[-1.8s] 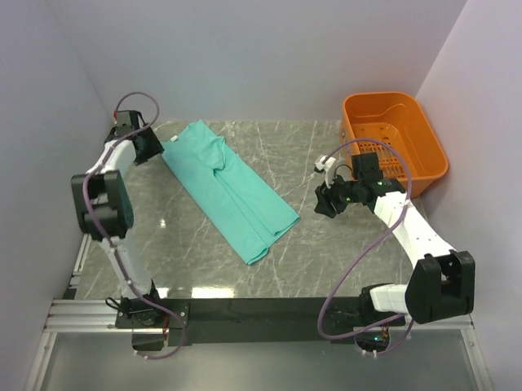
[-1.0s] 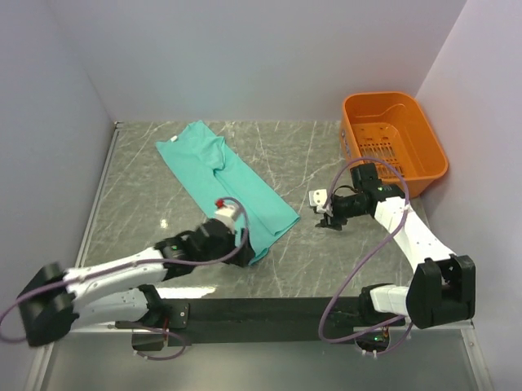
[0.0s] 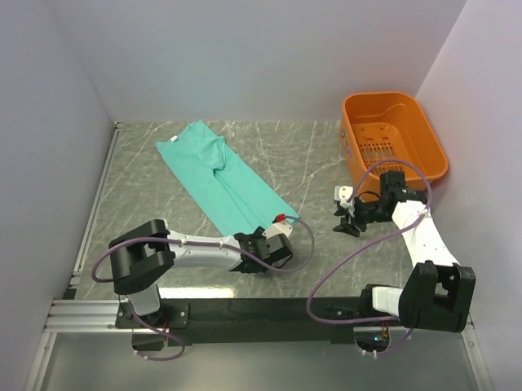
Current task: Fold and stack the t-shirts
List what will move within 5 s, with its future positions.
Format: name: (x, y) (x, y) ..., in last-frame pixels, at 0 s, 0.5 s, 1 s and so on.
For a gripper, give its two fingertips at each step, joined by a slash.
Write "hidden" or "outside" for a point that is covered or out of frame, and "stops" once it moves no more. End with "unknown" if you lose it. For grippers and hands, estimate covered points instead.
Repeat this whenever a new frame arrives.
teal t-shirt: (228, 191) (228, 191) (228, 193) (228, 200) (228, 205) (228, 206) (228, 208) stops
robot's left gripper: (252, 250)/(263, 258) (257, 253)/(262, 255) (259, 259)/(259, 259) (254, 274)/(254, 274) (253, 277)/(253, 277) (252, 279)/(252, 279) (252, 280)/(252, 280) (258, 284)/(258, 284) (258, 285)/(258, 285) (255, 283)/(261, 286) (250, 282)/(258, 286)
robot's right gripper: (333, 229)/(334, 216) (333, 230)/(333, 217) (329, 236)/(326, 221) (303, 243)/(296, 229) (295, 250)/(286, 238) (294, 251)/(285, 240) (297, 247)/(289, 234) (295, 255)/(286, 242) (300, 258)/(291, 247) (294, 253)/(293, 251) (293, 252)/(293, 252)

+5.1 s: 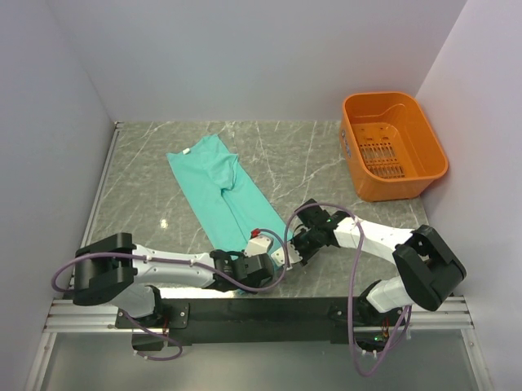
robot's left gripper: (249, 280)/(257, 283) (257, 276)/(257, 276) (255, 287)/(255, 287) (255, 290)/(255, 290) (252, 285)/(257, 287) (240, 291)/(252, 299) (244, 289)/(255, 299) (248, 290)/(258, 301) (251, 293)/(258, 300) (247, 285)/(255, 292) (254, 289)/(254, 289)

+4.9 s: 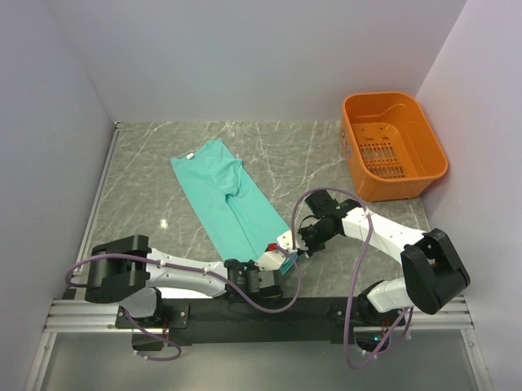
teal t-shirt: (232, 216) (232, 214) (229, 207) (226, 200) (224, 197) (223, 195) (221, 193) stops
robot's left gripper: (254, 288)/(254, 288) (253, 287)/(253, 287) (246, 264)/(246, 264) (224, 231)/(224, 231) (202, 211)/(202, 211) (200, 212)/(200, 212) (200, 206)/(200, 206) (199, 203)/(199, 203) (181, 191)/(199, 183) (199, 204)/(219, 209) (216, 226)/(229, 240)
robot's right gripper: (297, 252)/(297, 252) (294, 248)/(294, 248) (283, 235)/(283, 235) (266, 211)/(266, 211) (248, 186)/(248, 186) (242, 183)/(242, 183) (243, 179)/(243, 179) (242, 175)/(242, 175) (239, 167)/(248, 158) (279, 209)/(276, 193) (284, 207)/(279, 190)

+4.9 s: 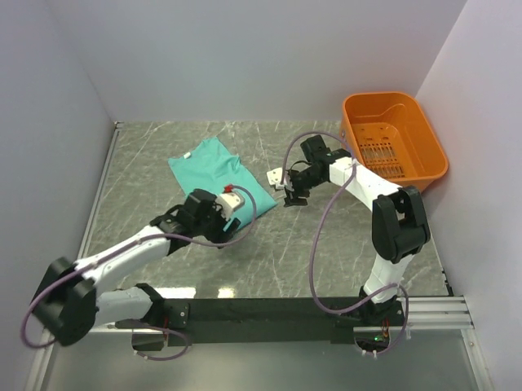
teal t-shirt: (221, 189) (221, 189) (220, 189) (219, 191) (218, 193) (223, 197) (241, 204) (254, 203) (254, 194) (256, 193) (259, 192)
robot's left gripper: (218, 220)/(232, 235) (215, 229)/(226, 243) (220, 237)/(220, 237) (223, 239)/(223, 239) (218, 246)/(218, 246) (219, 246)/(219, 246) (232, 250)/(232, 250) (235, 241)/(235, 241) (226, 190)/(226, 190) (226, 167)/(226, 167) (230, 186)/(230, 186)
robot's right gripper: (284, 206)/(279, 190) (283, 208)/(278, 192) (278, 215)/(271, 200) (275, 215)/(268, 201) (271, 214)/(266, 207) (270, 214)/(270, 214) (289, 234)/(289, 234) (297, 235)/(297, 235) (282, 188)/(282, 188) (277, 170)/(277, 170) (285, 191)/(285, 191)

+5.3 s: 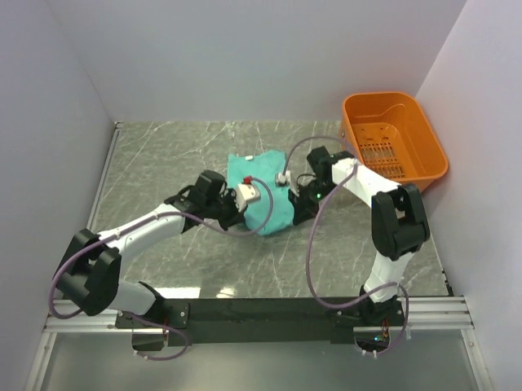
teal t-shirt: (260, 191) (267, 215) (267, 205) (262, 190) (259, 180) (259, 174) stops
robot's left gripper: (245, 221)/(245, 221) (252, 244)/(252, 244) (239, 210)/(239, 210) (237, 171)/(237, 171) (232, 159)/(232, 159) (231, 156)/(232, 157) (219, 134)/(235, 141) (236, 164)/(246, 165) (234, 170)/(244, 170) (217, 155)/(234, 155) (215, 189)/(230, 186)
robot's right gripper: (294, 225)/(294, 225) (304, 244)/(304, 244) (302, 213)/(302, 213) (289, 174)/(289, 174) (287, 162)/(287, 162) (287, 157)/(288, 157) (286, 152)/(292, 150) (276, 161)/(277, 161) (292, 164)/(294, 164) (295, 169)/(302, 165) (303, 177)/(309, 171)

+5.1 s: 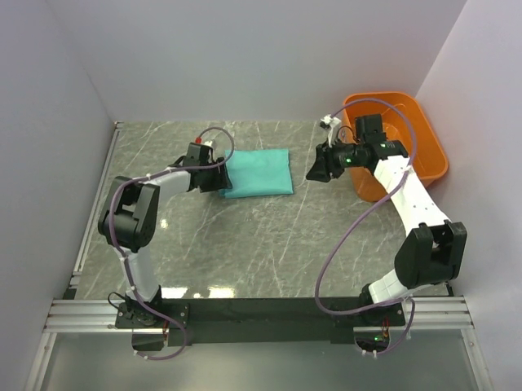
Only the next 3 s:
teal t-shirt: (256, 173) (259, 173) (240, 175) (176, 169) (163, 162) stops
robot's left gripper: (218, 189)/(232, 186) (231, 190)/(233, 189) (210, 186)/(210, 186) (143, 178)/(143, 178) (121, 173)/(135, 166) (115, 149)/(136, 137) (161, 176)/(182, 173)
robot's right gripper: (306, 177)/(312, 172) (310, 176)/(316, 172) (313, 177)/(319, 172) (313, 177)/(319, 173) (315, 177)/(321, 172) (325, 168)/(332, 162) (349, 174)/(377, 166)

